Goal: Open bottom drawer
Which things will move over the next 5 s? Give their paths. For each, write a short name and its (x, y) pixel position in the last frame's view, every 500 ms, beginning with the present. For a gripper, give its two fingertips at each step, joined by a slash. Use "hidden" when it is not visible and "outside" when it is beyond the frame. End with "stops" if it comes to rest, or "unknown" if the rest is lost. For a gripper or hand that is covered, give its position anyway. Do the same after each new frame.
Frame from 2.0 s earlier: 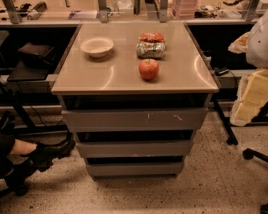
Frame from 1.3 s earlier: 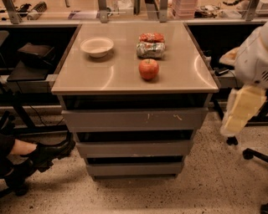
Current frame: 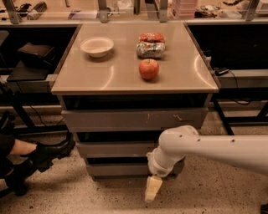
robot gripper with yellow fingers: (147, 155)/(148, 201) (146, 160)/(144, 204) (149, 165)/(146, 208) (154, 169)/(150, 212) (156, 170)/(152, 212) (162, 164)/(157, 204) (178, 147)/(169, 185) (179, 141)/(171, 181) (182, 149)/(175, 189) (186, 159)/(178, 199) (189, 164)/(180, 202)

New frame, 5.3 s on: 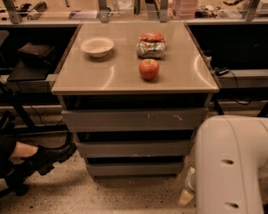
robot gripper with yellow fingers: (191, 167)/(181, 204) (188, 163)/(175, 198) (191, 164)/(176, 199) (181, 167)/(168, 202) (165, 167)/(156, 203) (166, 168)/(155, 203) (164, 163)/(151, 195) (161, 157)/(147, 186) (156, 155)/(143, 182) (151, 153)/(139, 179) (148, 151)/(137, 177)

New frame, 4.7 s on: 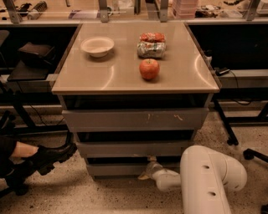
gray drawer: (135, 163) (135, 163) (135, 163) (135, 163) (135, 163) (135, 163) (135, 163) (135, 164) (135, 167) (135, 168) (135, 170)
robot gripper with yellow fingers: (150, 152)/(138, 178) (147, 151)/(136, 176) (145, 150)/(134, 174) (143, 152)/(134, 173) (140, 154)/(134, 172) (139, 156)/(134, 172) (137, 157)/(134, 172) (139, 162)/(135, 174) (142, 167)/(138, 178) (143, 169)/(139, 181) (143, 172)/(139, 183)

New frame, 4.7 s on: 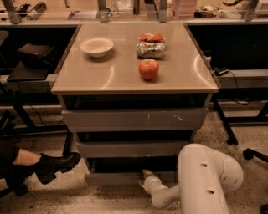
gray drawer: (135, 169) (135, 170) (135, 171) (135, 172) (135, 173) (135, 173) (136, 174) (136, 175) (136, 176) stops
robot gripper with yellow fingers: (143, 170)/(139, 181) (143, 172)/(139, 183) (143, 175)/(140, 185) (144, 176)/(140, 187) (144, 177)/(141, 187) (145, 178)/(142, 188) (146, 179)/(143, 189) (146, 181)/(144, 190) (147, 183)/(144, 192) (147, 185)/(145, 194) (148, 187)/(145, 195)

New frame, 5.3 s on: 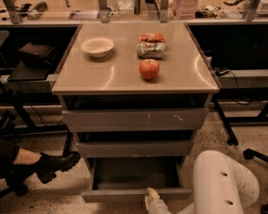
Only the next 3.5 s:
robot gripper with yellow fingers: (148, 188)/(146, 196) (148, 189)/(146, 196) (149, 190)/(147, 197) (149, 193)/(147, 199) (149, 196)/(148, 202) (149, 199)/(148, 203) (149, 199)/(148, 203) (150, 194)/(146, 208)

